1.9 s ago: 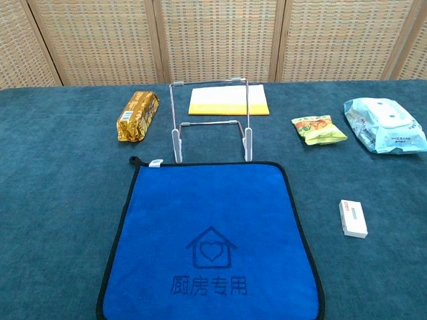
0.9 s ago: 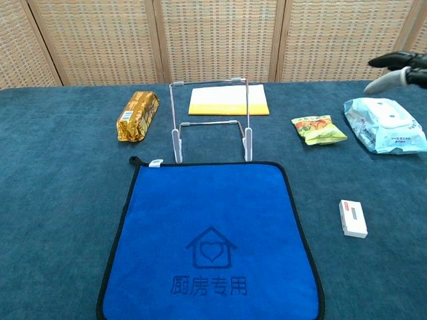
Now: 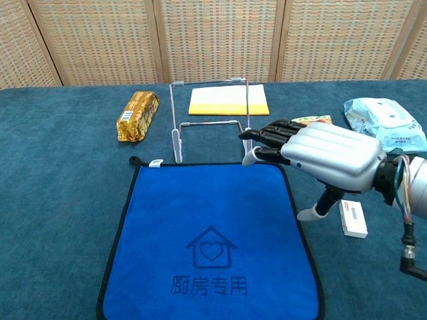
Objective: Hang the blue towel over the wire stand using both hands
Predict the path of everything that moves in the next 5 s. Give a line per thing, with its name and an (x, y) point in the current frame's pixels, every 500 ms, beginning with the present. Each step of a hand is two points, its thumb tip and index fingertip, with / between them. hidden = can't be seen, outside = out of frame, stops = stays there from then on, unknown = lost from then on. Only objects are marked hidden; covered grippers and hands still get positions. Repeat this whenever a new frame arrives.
left robot hand: outside outside outside outside outside outside outside (12, 179)/(27, 105) (75, 205)/(126, 146) (105, 221)/(161, 176) (112, 228)/(164, 188)
right robot hand: (298, 217)/(244, 164) (297, 214)/(246, 169) (295, 216)/(245, 175) (286, 218)/(236, 178) (273, 211)/(233, 180) (264, 207)/(243, 194) (261, 205)/(249, 200) (262, 203)/(250, 197) (263, 200)/(251, 194) (266, 199)/(254, 193) (267, 200)/(255, 194)

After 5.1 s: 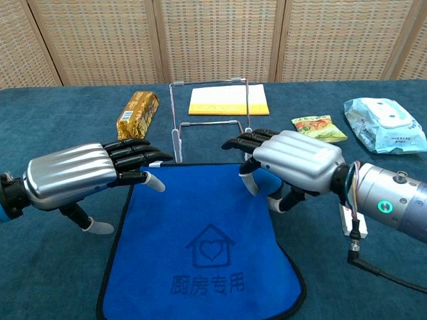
blue towel: (206, 239) (207, 238) (208, 238) (211, 238) (212, 236) (211, 219) (208, 159) (203, 107) (204, 68) (206, 47) (207, 60)
left robot hand: (112, 229)/(163, 189) (119, 230)/(166, 193) (127, 227)/(170, 192) (139, 213)/(163, 197) (141, 209)/(147, 205) (138, 185)/(145, 181) (129, 126)/(138, 117) (127, 66)/(135, 54) (131, 20)/(136, 12) (137, 2)/(141, 0) (137, 25)/(141, 16)
right robot hand: (268, 200)/(256, 194) (273, 202)/(261, 195) (274, 203)/(263, 196) (275, 203)/(264, 195) (278, 198)/(267, 191) (274, 178)/(263, 169) (265, 112)/(253, 102) (264, 64)/(254, 52) (265, 21)/(256, 14) (264, 1)/(256, 0) (266, 28)/(260, 21)

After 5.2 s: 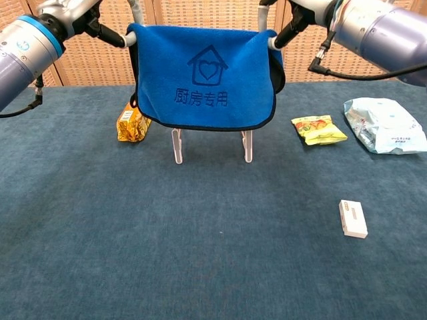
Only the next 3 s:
blue towel: (207, 69) (206, 84) (211, 95) (214, 104) (217, 109) (214, 111) (213, 111)
left robot hand: (137, 37)/(140, 25) (136, 58)/(139, 48) (141, 73)/(144, 64) (142, 76)/(149, 40) (133, 72)/(142, 14) (94, 63)/(104, 2) outside
right robot hand: (268, 43)/(262, 31) (270, 63)/(264, 54) (274, 74)/(268, 65) (276, 82)/(262, 54) (280, 85)/(263, 33) (332, 81)/(307, 6) outside

